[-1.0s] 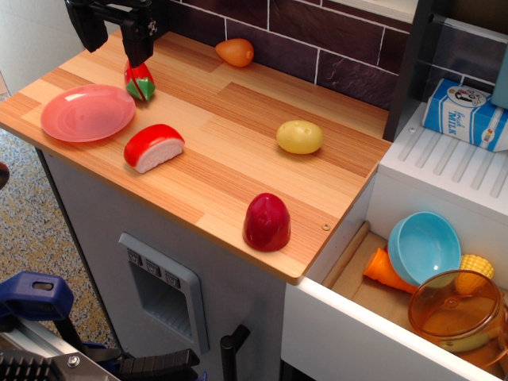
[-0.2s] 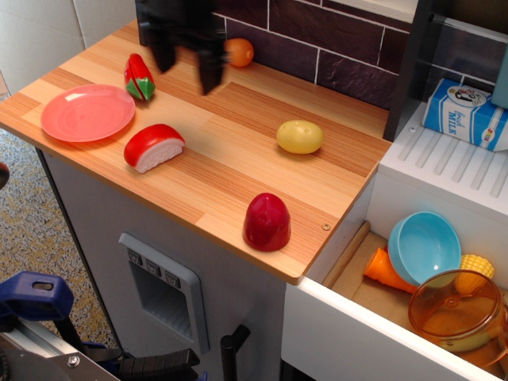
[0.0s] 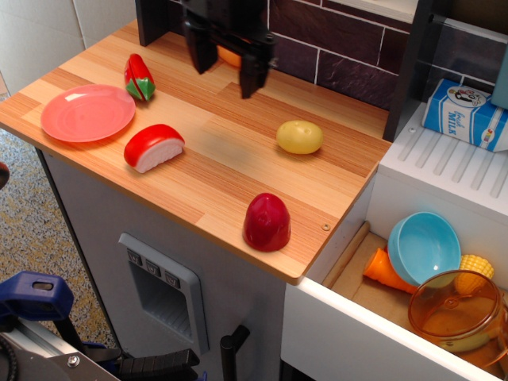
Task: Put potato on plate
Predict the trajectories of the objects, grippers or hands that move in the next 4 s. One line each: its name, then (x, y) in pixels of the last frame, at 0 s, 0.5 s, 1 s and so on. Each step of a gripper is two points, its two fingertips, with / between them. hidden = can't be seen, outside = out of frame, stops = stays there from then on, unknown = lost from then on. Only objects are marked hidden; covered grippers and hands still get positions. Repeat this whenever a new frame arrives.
yellow toy potato: (299, 137) (299, 137) (299, 137) (294, 136) (286, 133) (205, 76) (118, 48) (98, 74) (79, 99)
black robot gripper: (202, 72)/(247, 97) (255, 90)/(296, 121) (280, 110)/(315, 143) (276, 126)/(311, 152) (273, 127)/(305, 152) (195, 73)/(225, 99) (110, 47)/(141, 71) (87, 69)/(123, 89) (64, 90)/(106, 107)

